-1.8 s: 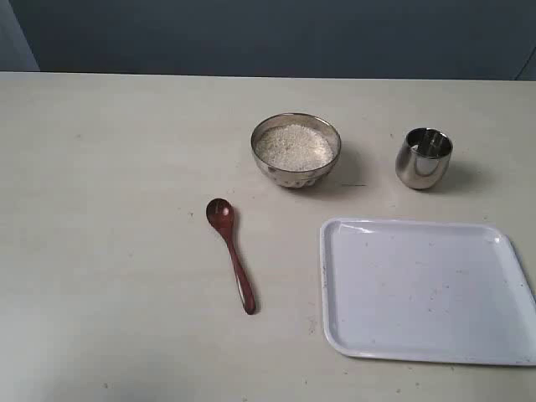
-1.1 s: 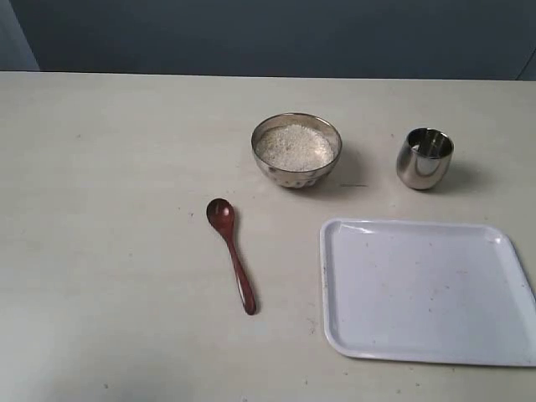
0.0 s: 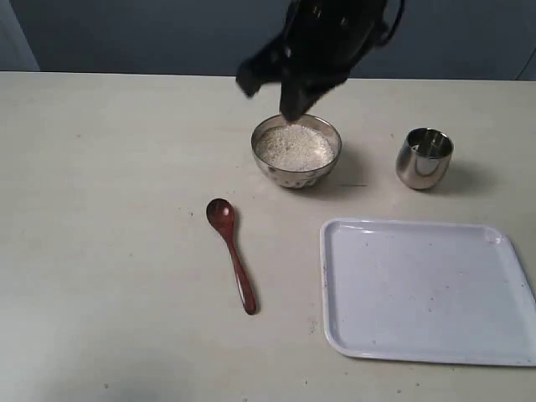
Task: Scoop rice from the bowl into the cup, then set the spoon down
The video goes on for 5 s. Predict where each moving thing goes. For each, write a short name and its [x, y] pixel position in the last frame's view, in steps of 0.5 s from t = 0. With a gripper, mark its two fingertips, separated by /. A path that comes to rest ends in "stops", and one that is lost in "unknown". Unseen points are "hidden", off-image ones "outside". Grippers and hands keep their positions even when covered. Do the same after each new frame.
dark red wooden spoon: [232, 253] [232, 253] [232, 253] [232, 253] [231, 254] [231, 244] [255, 163] [310, 94] [349, 108] [346, 128] hidden
robot's right gripper: [288, 125]/[288, 125] [199, 295]/[232, 279] [218, 294]/[249, 279] [217, 289]/[248, 276] [222, 294]/[253, 281] [232, 291]/[245, 286] [275, 170]/[287, 160] [324, 116]/[331, 102] [392, 124]/[396, 110] [385, 131]/[385, 118] [376, 124]/[374, 110]

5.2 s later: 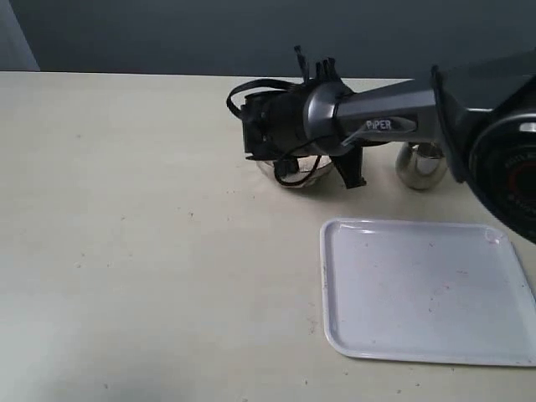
dark red wooden spoon: hidden hidden hidden [306, 154] [303, 156] [301, 157] [302, 157] [298, 152] [307, 145] [312, 140] [332, 149]
steel bowl of rice: [295, 150] [289, 152] [281, 154] [276, 156] stops
robot's right gripper: [370, 132]/[366, 119] [352, 145]/[348, 132] [337, 160]/[334, 148] [349, 161]/[348, 149] [329, 169]/[328, 157] [336, 171]/[337, 160] [336, 174]/[338, 164] [330, 173]/[334, 162] [338, 168]/[342, 159] [340, 166]/[345, 157] [359, 179]/[365, 170]

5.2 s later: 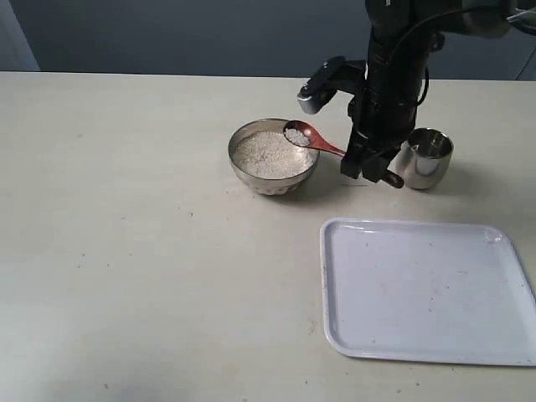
dark red wooden spoon: [341, 153] [394, 147] [435, 143] [458, 143] [479, 142] [487, 141] [489, 141] [489, 139] [482, 137] [481, 140] [481, 143]
robot's right gripper: [371, 181]/[377, 172] [424, 166]/[432, 158] [475, 165]/[485, 158] [496, 175]/[506, 168] [509, 174]/[518, 166] [517, 172]/[527, 164] [518, 172]/[528, 164] [518, 172]/[528, 164] [507, 167]/[518, 159] [509, 168]/[520, 160] [512, 175]/[523, 166]

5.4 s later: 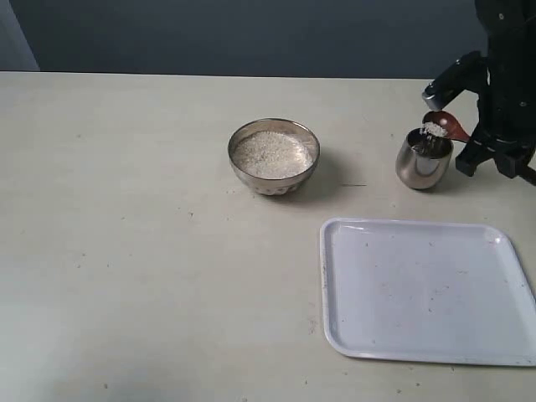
dark red wooden spoon: [482, 147] [485, 145] [476, 139] [476, 139] [476, 139] [481, 142] [489, 155] [487, 151] [483, 147] [485, 146] [490, 140]
robot's right gripper: [510, 176]/[520, 166] [513, 174]/[524, 164] [507, 168]/[517, 157] [507, 167]/[517, 157] [507, 168]/[517, 157] [510, 168]/[520, 158] [520, 189]/[530, 178] [520, 180]/[530, 169] [513, 168]/[521, 155] [519, 165]/[527, 152] [532, 166]/outside

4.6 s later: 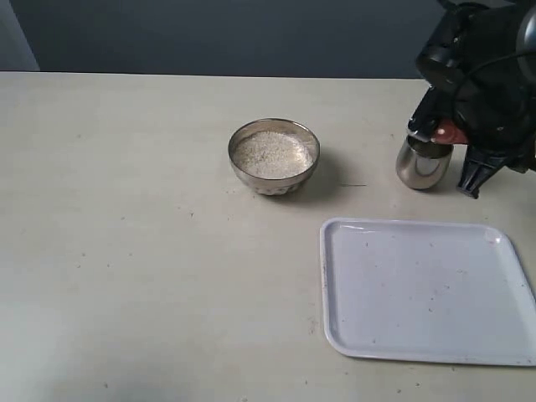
dark red wooden spoon: [486, 146] [491, 140] [487, 139] [470, 175] [443, 260] [435, 283] [433, 290] stops
robot's right gripper: [522, 171]/[530, 158] [533, 164]/outside [528, 170]/outside [467, 222]/[483, 218] [442, 301]/[459, 302] [433, 325]/[450, 326] [430, 333]/[446, 334] [421, 334]/[453, 336] [494, 213]/[494, 213] outside outside

